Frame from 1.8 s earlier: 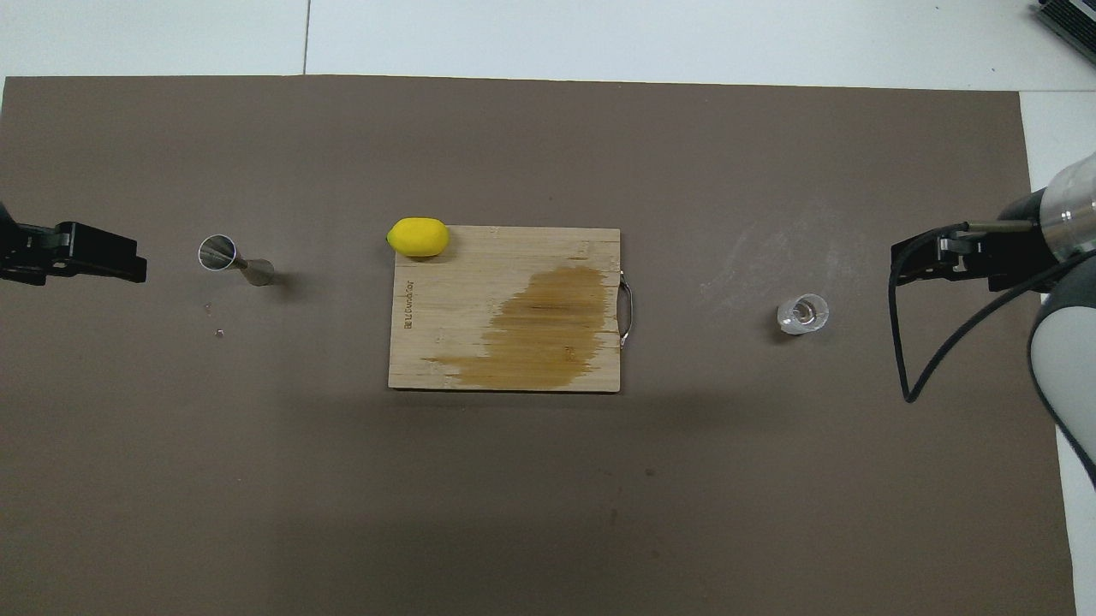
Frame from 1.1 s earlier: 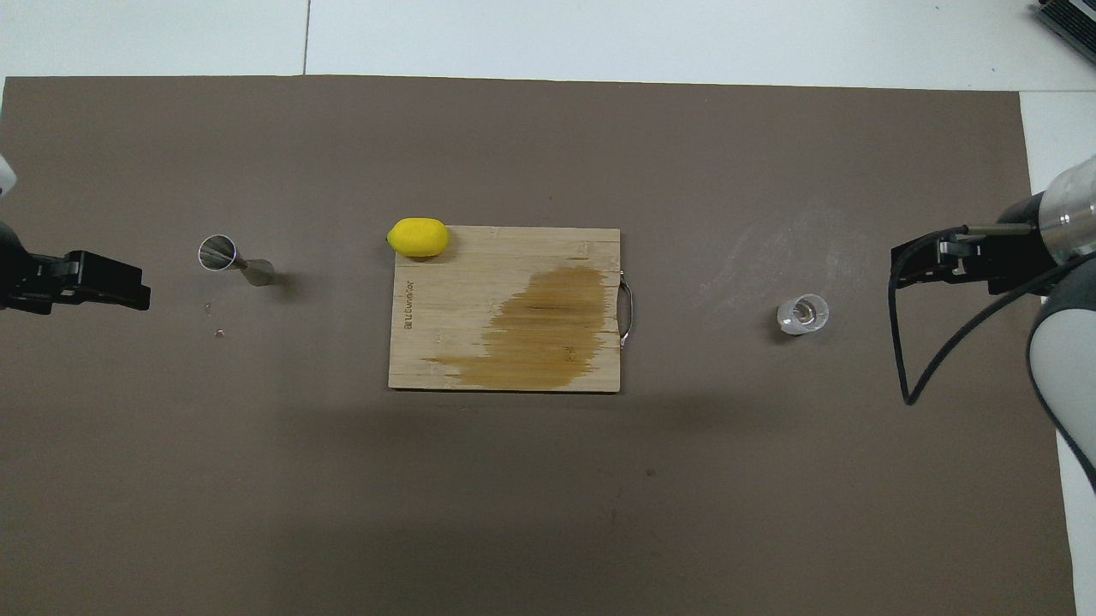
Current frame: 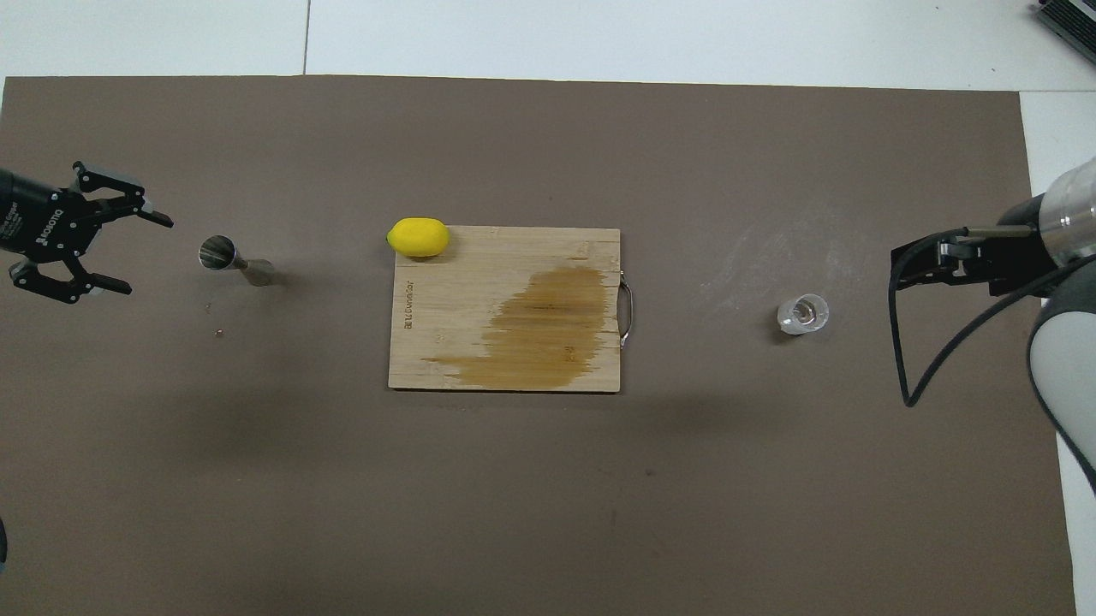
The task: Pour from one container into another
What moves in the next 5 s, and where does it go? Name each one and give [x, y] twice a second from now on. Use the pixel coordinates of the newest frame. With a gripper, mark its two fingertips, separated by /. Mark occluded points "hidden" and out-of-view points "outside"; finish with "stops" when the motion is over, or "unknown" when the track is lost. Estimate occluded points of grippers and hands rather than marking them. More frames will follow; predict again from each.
metal jigger: [235, 260] [235, 260] [235, 260] [235, 260] [235, 260] [235, 260] [235, 260] [235, 260] [234, 260] [232, 256] [233, 235]
robot's left gripper: [166, 222]/[128, 284] [139, 205]/[137, 274] [149, 236]/[172, 298] [172, 254]/[204, 307] [196, 241]/[230, 292] [202, 236]/[237, 283] [199, 233]/[234, 275] [201, 231]/[234, 270] [206, 230]/[237, 266] [212, 234]/[233, 259] [207, 211]/[229, 237]

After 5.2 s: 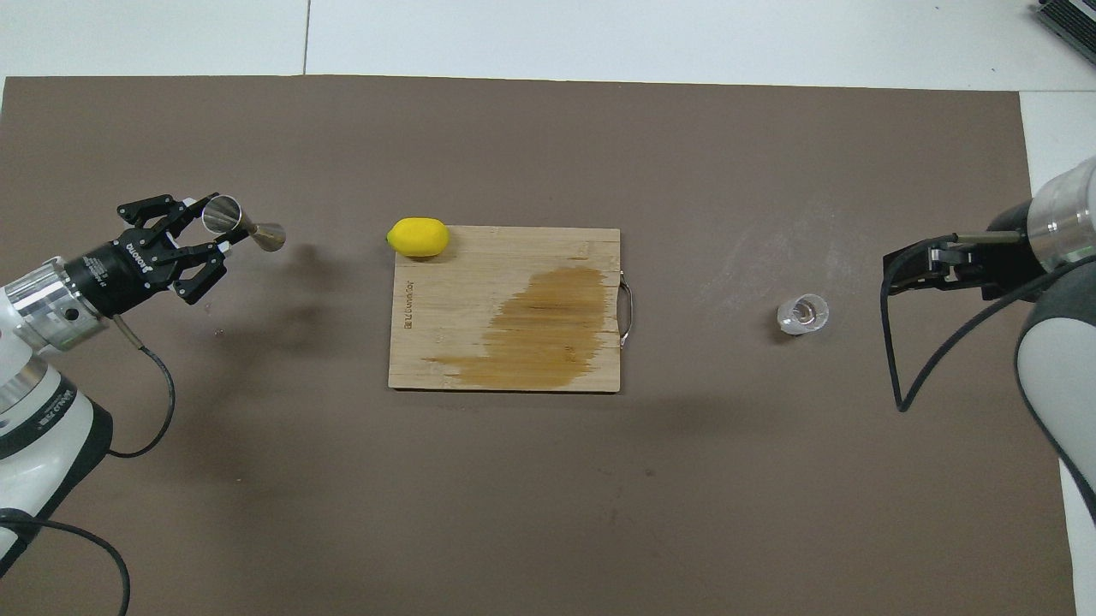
metal jigger: [240, 222] [386, 235] [518, 251] [560, 261] [576, 270] [576, 278] [577, 286] stops
robot's left gripper: [221, 195]/[243, 223] [375, 204]/[391, 239] [508, 222]/[528, 253] [571, 244]/[591, 274] [578, 249]/[599, 279] [574, 257]/[595, 286] [572, 260]/[592, 289] [561, 254]/[594, 301] [558, 253]/[595, 308] [554, 242]/[598, 298] [504, 201]/[552, 262]
robot's right gripper: [983, 291]/[891, 286] [982, 291]/[889, 287] [983, 291]/[890, 289] [986, 294]/[893, 294] [1003, 300]/[910, 297] [1033, 307]/[943, 282] [1012, 324]/[954, 260] [947, 324]/[924, 257] [881, 330]/[872, 270] [870, 341]/[860, 286] [843, 339]/[834, 285]

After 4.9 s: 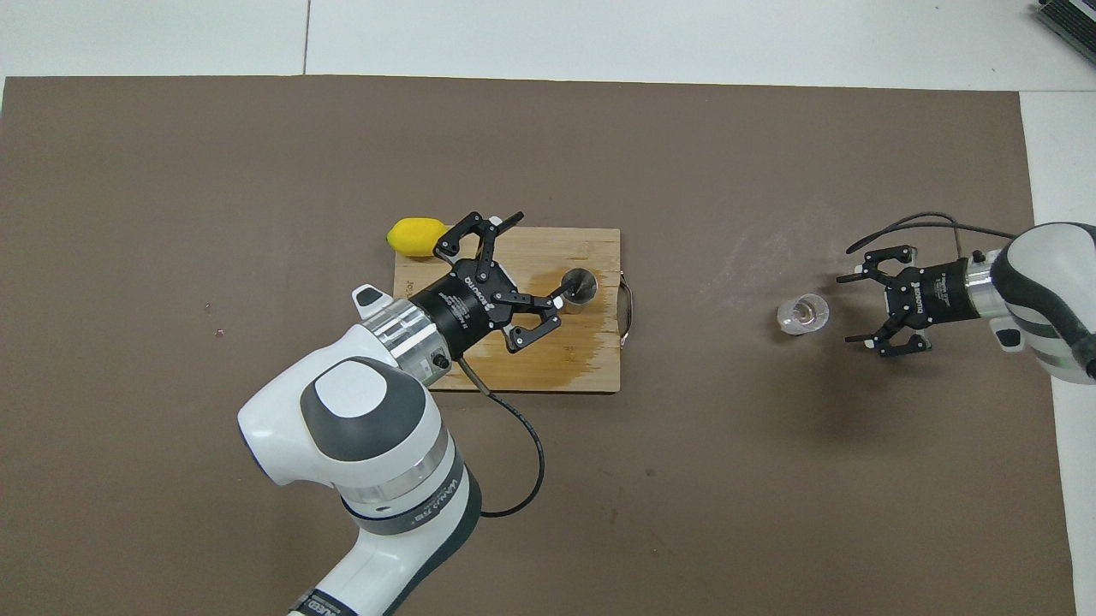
small clear glass: [801, 315] [801, 315] [801, 315] [801, 314] [801, 313] [801, 311] [799, 305] [769, 279] [724, 250] [678, 231] [647, 239]
robot's left gripper: [520, 213]/[568, 274] [471, 172]/[512, 240] [408, 173]/[418, 249] [344, 229]/[298, 281] [238, 260]/[167, 267] [188, 261]/[109, 266] [184, 280]/[100, 283] [176, 284]/[92, 288] [156, 290]/[68, 294] [127, 307]/[29, 309] [123, 312]/[25, 313]
robot's right gripper: [849, 341]/[840, 287] [828, 337]/[819, 283] [816, 334]/[808, 280] [808, 337]/[800, 284] [800, 338]/[791, 284] [796, 335]/[788, 290] [793, 327]/[788, 296] [762, 303]/[759, 270] [714, 275]/[713, 241] [672, 255]/[672, 218] [646, 263]/[643, 226]

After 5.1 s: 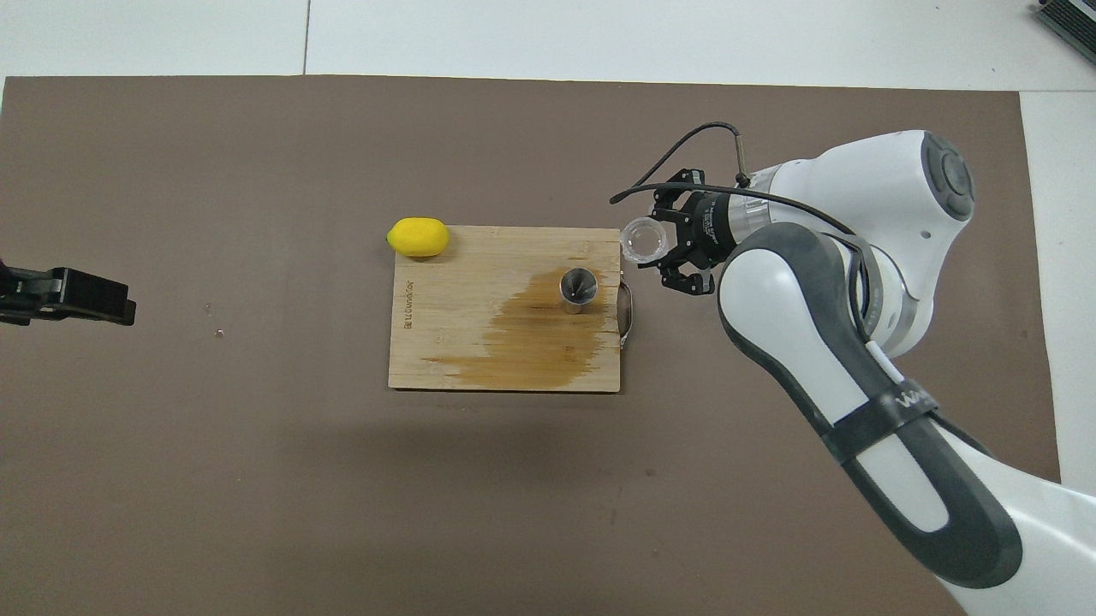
small clear glass: [642, 241] [634, 251] [618, 259] [617, 265] [612, 270] [604, 272] [601, 273] stops
robot's right gripper: [643, 265]/[640, 229] [640, 274]/[634, 238] [625, 280]/[618, 244] [628, 284]/[618, 249] [630, 286]/[618, 252] [624, 286]/[611, 254] stops

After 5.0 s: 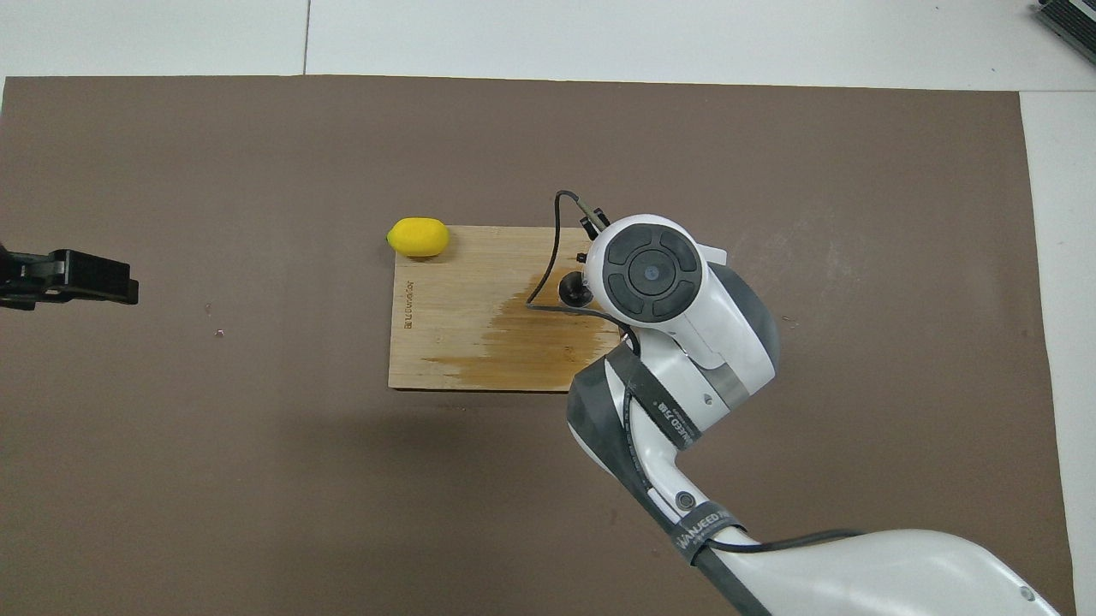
small clear glass: [596, 279] [593, 278] [601, 271] [617, 261] [656, 247] [734, 274] [797, 317] [799, 326] stops
robot's right gripper: [628, 279]/[608, 250] [624, 282]/[605, 252] [623, 282]/[607, 251] [635, 274]/[623, 241] [663, 271]/[657, 235] [729, 297]/[725, 263] [795, 341]/[789, 309] [794, 346]/[788, 315] [793, 347]/[787, 316] [809, 347]/[800, 290] [890, 347]/[863, 289]

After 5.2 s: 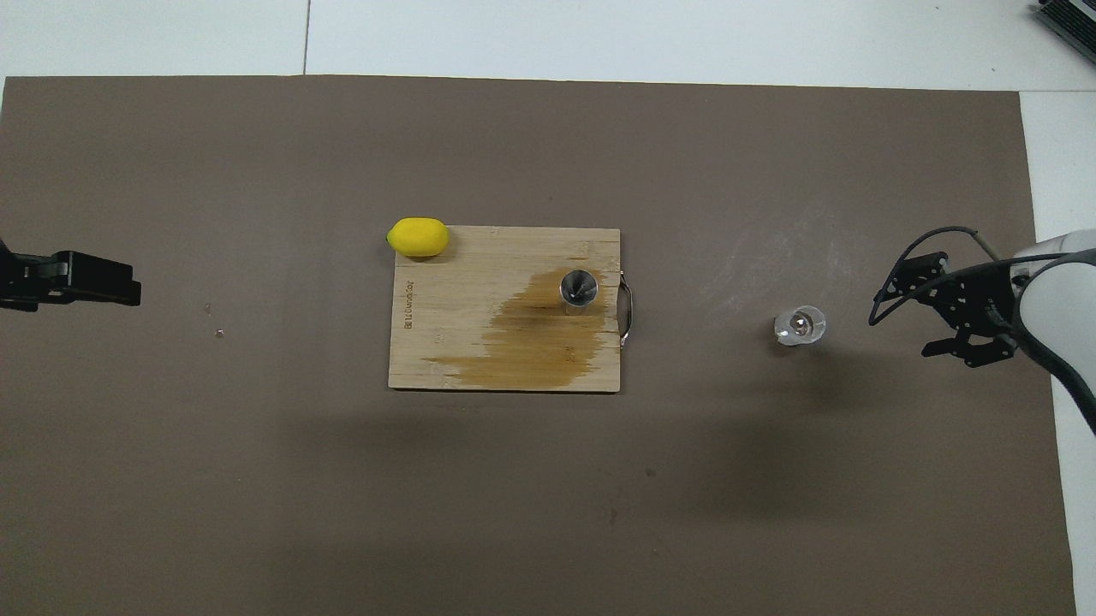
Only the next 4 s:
robot's right gripper: [924, 351]/[879, 302] [876, 334]/[806, 322] [937, 257]/[853, 246] [1079, 238]/[981, 217] [1027, 285]/[923, 274] [1013, 289]/[909, 276] [995, 306]/[894, 290] stops

